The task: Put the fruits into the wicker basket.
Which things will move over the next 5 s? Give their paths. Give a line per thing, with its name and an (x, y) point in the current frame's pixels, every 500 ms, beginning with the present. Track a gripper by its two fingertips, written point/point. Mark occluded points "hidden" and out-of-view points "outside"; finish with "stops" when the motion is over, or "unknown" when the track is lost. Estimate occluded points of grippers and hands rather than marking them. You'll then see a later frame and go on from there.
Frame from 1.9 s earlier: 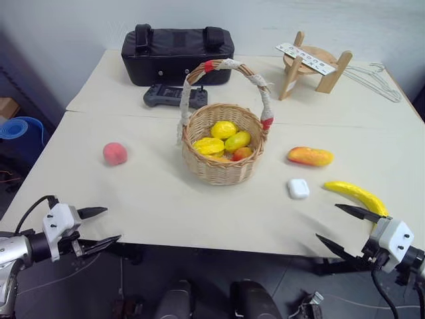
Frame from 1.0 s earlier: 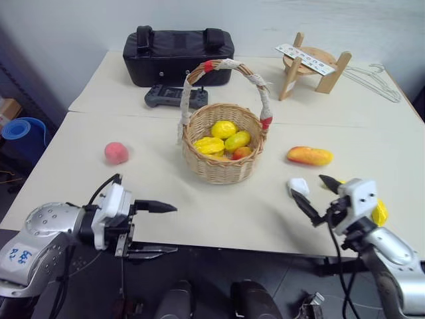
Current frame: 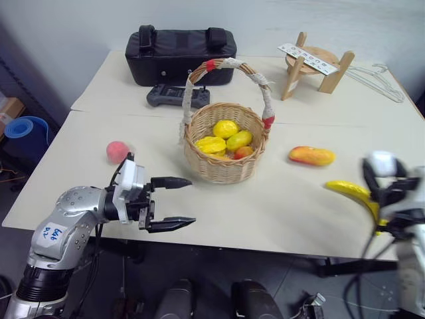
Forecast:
white earbud case: (383, 163) (410, 184) (404, 187) (406, 193) (404, 191) (401, 189) (407, 193) (407, 193) (407, 193) (402, 190) hidden
pink peach: (118, 152) (108, 157) (107, 157) (112, 155) (116, 154) (119, 154) (174, 137) (211, 140) (228, 148) (224, 147) (223, 146)
orange-yellow mango: (311, 156) (303, 151) (302, 151) (305, 154) (303, 153) (302, 152) (307, 154) (307, 154) (307, 154) (303, 152) (301, 151)
yellow banana: (366, 196) (358, 189) (356, 189) (360, 192) (358, 191) (356, 190) (361, 192) (361, 192) (360, 192) (358, 190) (357, 189)
wicker basket with handle: (224, 139) (215, 140) (215, 140) (219, 140) (217, 139) (216, 139) (222, 138) (221, 138) (220, 139) (216, 139) (216, 138)
left gripper: (193, 183)/(196, 219) (202, 174)/(208, 210) (113, 195)/(134, 215) (40, 211)/(70, 218) (76, 185)/(97, 192) (113, 159)/(124, 167) (181, 128)/(190, 147) (206, 110)/(224, 134) (151, 165)/(153, 199) (153, 161)/(161, 195) (177, 146)/(186, 178)
right gripper: (364, 159)/(397, 158) (396, 179)/(422, 175) (315, 195)/(337, 173) (258, 209)/(278, 174) (259, 211)/(279, 178) (260, 213)/(281, 182) (276, 204)/(301, 176) (270, 201)/(296, 174) (337, 223)/(372, 203) (350, 193)/(379, 169) (294, 157)/(309, 144)

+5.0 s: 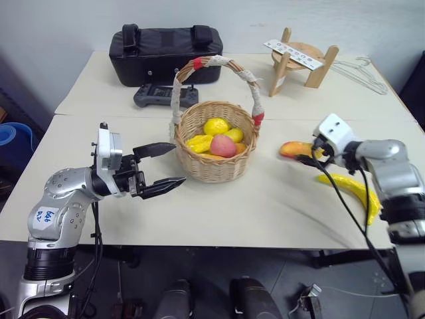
orange-yellow mango: (301, 151) (302, 150) (277, 157) (232, 148) (215, 142) (204, 140) (201, 141) (204, 141) (204, 141) (200, 141) (200, 138)
yellow banana: (357, 189) (357, 189) (351, 187) (352, 187) (358, 189) (361, 190) (357, 189) (360, 191) (356, 191) (262, 141) (224, 117)
left gripper: (177, 146)/(186, 178) (177, 141)/(188, 173) (176, 158)/(182, 192) (175, 166)/(181, 199) (183, 165)/(188, 198) (194, 168)/(197, 203) (199, 171)/(201, 207) (203, 174)/(204, 209) (202, 173)/(205, 208) (163, 152)/(173, 180) (152, 155)/(166, 181)
right gripper: (294, 157)/(309, 144) (291, 161)/(308, 143) (270, 170)/(279, 150) (245, 176)/(258, 150) (259, 188)/(276, 162) (327, 213)/(357, 194) (387, 246)/(418, 236) (368, 213)/(392, 203) (359, 196)/(371, 191) (269, 148)/(279, 140) (228, 123)/(239, 118)

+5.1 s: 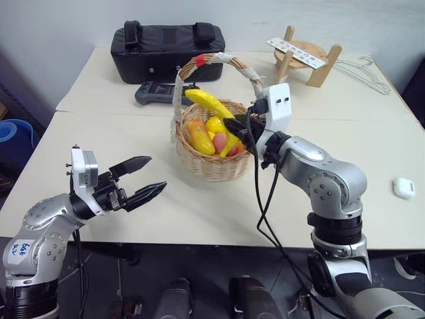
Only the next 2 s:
pink peach: (224, 144) (222, 145) (219, 147) (254, 148) (331, 140)
orange-yellow mango: (201, 138) (197, 139) (196, 139) (233, 135) (315, 121)
yellow banana: (220, 114) (224, 130) (223, 131) (261, 132) (344, 126)
wicker basket with handle: (216, 136) (215, 137) (215, 138) (255, 138) (337, 132)
left gripper: (151, 158)/(167, 183) (151, 151)/(165, 177) (155, 147)/(169, 175) (165, 148)/(176, 177) (178, 144)/(187, 173)
right gripper: (223, 120)/(234, 116) (248, 159)/(261, 134) (243, 128)/(252, 112) (270, 123)/(274, 118) (359, 112)/(365, 109)

